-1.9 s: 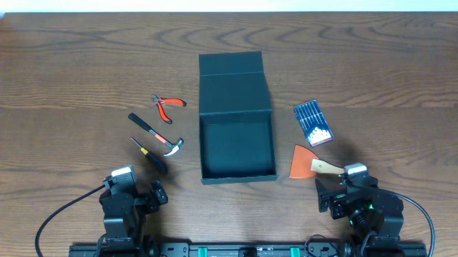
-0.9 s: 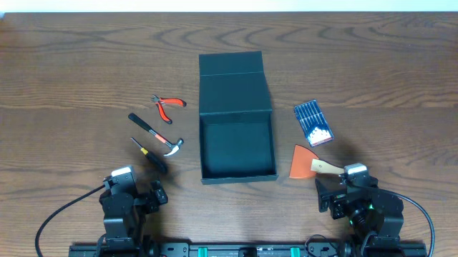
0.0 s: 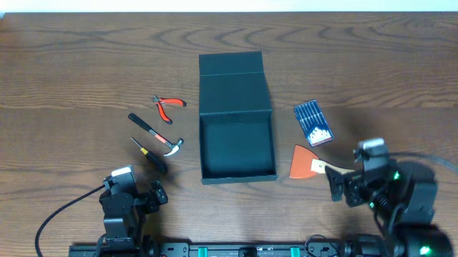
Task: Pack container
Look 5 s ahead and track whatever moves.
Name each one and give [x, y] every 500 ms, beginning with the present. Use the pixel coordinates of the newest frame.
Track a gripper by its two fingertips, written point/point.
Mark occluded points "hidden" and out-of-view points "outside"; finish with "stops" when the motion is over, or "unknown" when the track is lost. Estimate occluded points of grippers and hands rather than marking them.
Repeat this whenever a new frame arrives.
orange scraper with wooden handle: [320, 164] [320, 164] [320, 164] [320, 164] [320, 164] [320, 164] [320, 164] [318, 165] [315, 166] [313, 168] [310, 158]
robot's right gripper: [327, 169]/[364, 159] [331, 181]/[364, 161] [329, 171]/[362, 151] [330, 163]/[362, 146] [324, 166]/[354, 154] [314, 181]/[341, 163] [317, 181]/[339, 167] [316, 179]/[337, 166] [316, 179]/[334, 168] [314, 176]/[322, 171] [307, 178]/[315, 173]

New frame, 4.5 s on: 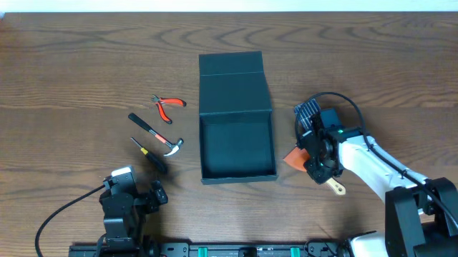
orange scraper with wooden handle: [313, 168] [310, 158] [307, 147] [294, 141] [266, 139] [238, 137] [220, 135] [219, 134] [220, 133] [223, 136] [229, 146]
robot's right gripper: [314, 176]/[322, 171] [307, 178]/[315, 173] [306, 163]/[314, 158] [304, 136]/[313, 132] [253, 125]/[261, 117] [236, 140]/[242, 133] [239, 149]/[239, 149] [236, 155]/[245, 146] [233, 151]/[240, 144] [234, 151]/[238, 147] [243, 163]/[247, 158]

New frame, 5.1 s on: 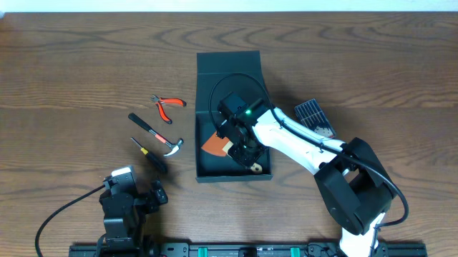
blue precision screwdriver set: [315, 122] [315, 122] [315, 122] [315, 122] [315, 122] [315, 122] [315, 122] [315, 122] [315, 122] [313, 123] [310, 114]
robot's right gripper: [242, 164]/[249, 157] [232, 149]/[241, 140] [286, 117]/[323, 94] [306, 112]/[336, 94] [302, 123]/[330, 108] [307, 134]/[334, 120] [308, 134]/[335, 119] [306, 137]/[332, 122] [309, 134]/[327, 123] [308, 135]/[326, 125] [304, 125]/[322, 114]

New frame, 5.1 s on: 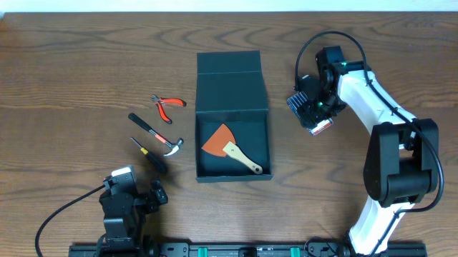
blue precision screwdriver set: [310, 112] [280, 111] [250, 114] [232, 140] [233, 148] stops
robot's left gripper: [122, 175]/[158, 168] [122, 175]/[158, 168] [122, 175]/[158, 168] [122, 175]/[158, 168] [122, 175]/[158, 168] [122, 175]/[158, 168] [122, 175]/[158, 168] [122, 175]/[158, 168] [122, 175]/[158, 168] [122, 175]/[158, 168] [114, 167]/[153, 160]
robot's right gripper: [304, 124]/[322, 113] [284, 111]/[301, 96] [247, 131]/[259, 110] [235, 155]/[244, 134] [235, 162]/[244, 140] [234, 168]/[246, 140] [257, 151]/[281, 111] [315, 198]/[351, 165] [321, 207]/[357, 176] [323, 215]/[359, 185] [323, 216]/[358, 186]

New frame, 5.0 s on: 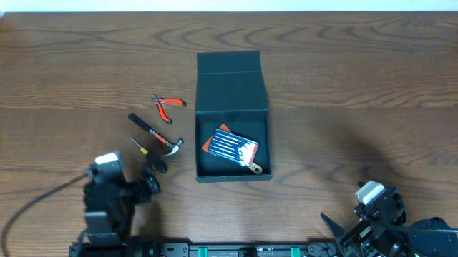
robot's left gripper: [112, 163]/[151, 156] [107, 119]/[142, 100] [129, 146]/[149, 116] [144, 153]/[160, 123] [148, 167]/[160, 141] [148, 168]/[157, 148] [151, 162]/[155, 153] [152, 153]/[154, 147] [146, 139]/[149, 132] [148, 161]/[158, 135] [151, 155]/[156, 142]

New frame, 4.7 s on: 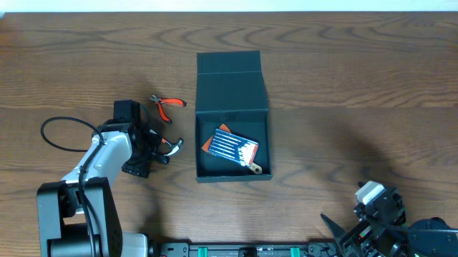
black and yellow screwdriver: [148, 153] [148, 152] [148, 151] [136, 148] hidden hidden [240, 131] [240, 128] stops
robot's left gripper: [149, 161]/[158, 139] [153, 151]/[156, 143] [156, 147]/[157, 145] [152, 135]/[153, 133] [201, 129]/[202, 127] [245, 136]/[246, 135] [253, 130]/[254, 129] [251, 131]/[253, 123] [226, 126]/[233, 104] [141, 145]/[148, 119] [136, 129]/[149, 107]

